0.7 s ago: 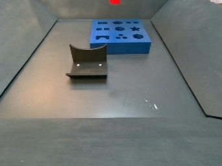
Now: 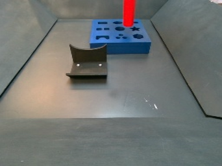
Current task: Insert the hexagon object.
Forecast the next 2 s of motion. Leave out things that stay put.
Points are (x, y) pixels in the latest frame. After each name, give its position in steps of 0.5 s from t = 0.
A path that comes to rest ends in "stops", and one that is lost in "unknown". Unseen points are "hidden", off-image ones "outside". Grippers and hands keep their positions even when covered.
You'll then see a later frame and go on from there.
red hexagonal peg: (129, 10) (137, 11) (140, 15) (142, 18) (142, 18)

